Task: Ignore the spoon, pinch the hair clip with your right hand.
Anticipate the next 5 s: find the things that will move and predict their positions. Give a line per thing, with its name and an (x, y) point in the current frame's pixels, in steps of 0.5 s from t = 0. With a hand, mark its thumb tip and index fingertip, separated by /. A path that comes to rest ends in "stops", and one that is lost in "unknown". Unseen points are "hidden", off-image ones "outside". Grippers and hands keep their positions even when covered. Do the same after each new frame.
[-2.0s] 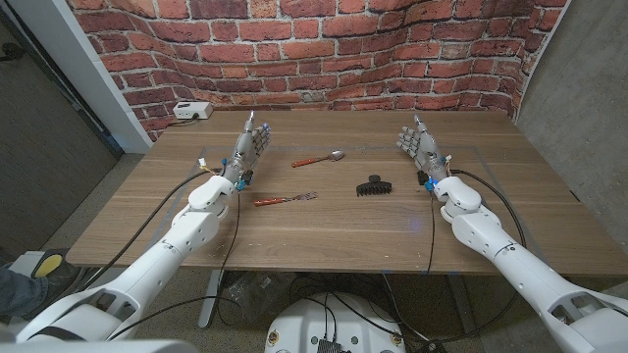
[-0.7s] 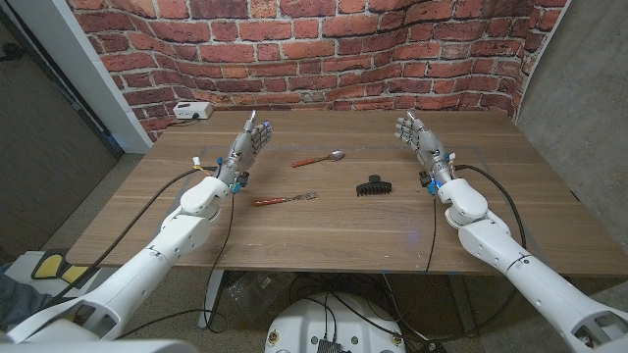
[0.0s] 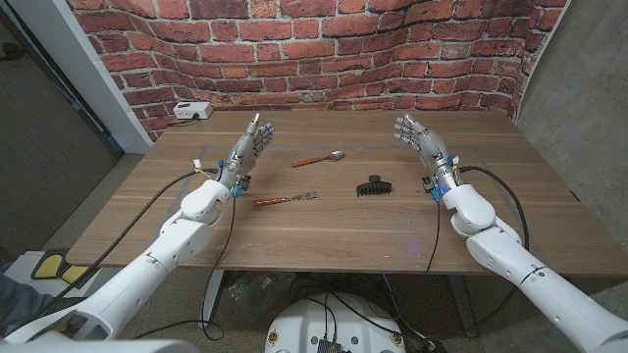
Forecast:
left robot hand: (258, 115)/(270, 125) (260, 116)/(271, 125) (263, 116)/(273, 126) (265, 116)/(276, 126) (266, 117)/(277, 126) (264, 118)/(275, 127) (264, 120)/(275, 129) (264, 122)/(276, 131) (265, 124)/(276, 133) stops
right robot hand: (406, 116)/(397, 120) (407, 122)/(400, 124) (403, 130)/(400, 127) (394, 137)/(398, 128) (388, 142)/(395, 128) (379, 146)/(387, 129) (374, 149)/(382, 133) (371, 155)/(379, 135) (370, 161)/(377, 138) (370, 167)/(373, 142) (370, 174)/(370, 146)

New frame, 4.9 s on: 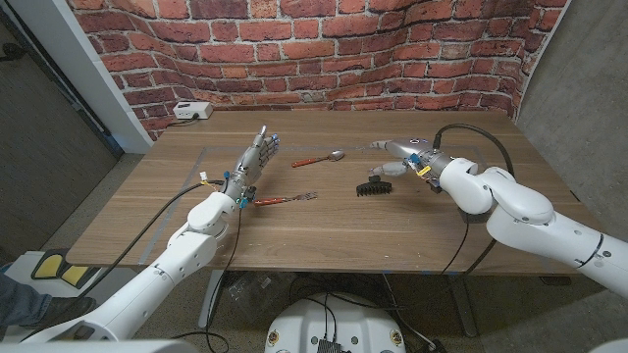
right robot hand: (369, 172)/(370, 145) (372, 179)/(371, 150) (374, 185)/(373, 154) (375, 188)/(374, 158) (376, 191)/(373, 164) (375, 191)/(372, 168) (375, 190)/(371, 172) stops

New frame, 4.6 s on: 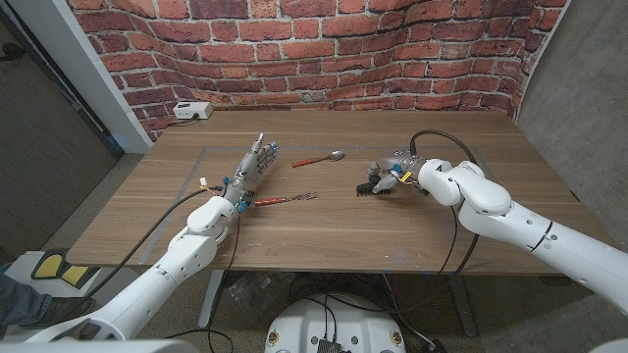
right robot hand: (374, 191)/(371, 176) (374, 190)/(371, 174) (374, 189)/(371, 173) (373, 186)/(370, 172) (372, 182)/(370, 170) (371, 178)/(372, 169) stops

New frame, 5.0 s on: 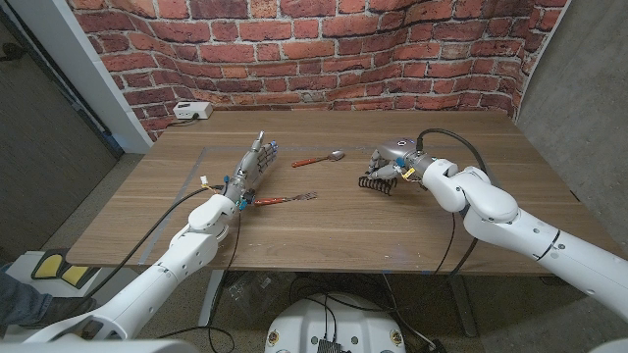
left robot hand: (262, 132)/(274, 143) (263, 131)/(274, 142) (263, 130)/(274, 142) (264, 130)/(275, 142) (263, 130)/(274, 141) (262, 129)/(274, 140) (261, 128)/(273, 139) (261, 127)/(273, 138) (261, 126)/(273, 137) (260, 124)/(273, 136) (256, 120)/(268, 132)
right robot hand: (368, 177)/(368, 172) (367, 178)/(369, 167) (368, 180)/(371, 166) (366, 180)/(371, 166) (365, 179)/(371, 165) (365, 179)/(370, 164) (364, 180)/(370, 163) (363, 175)/(370, 156) (361, 165)/(370, 147) (361, 153)/(371, 137) (367, 136)/(377, 126)

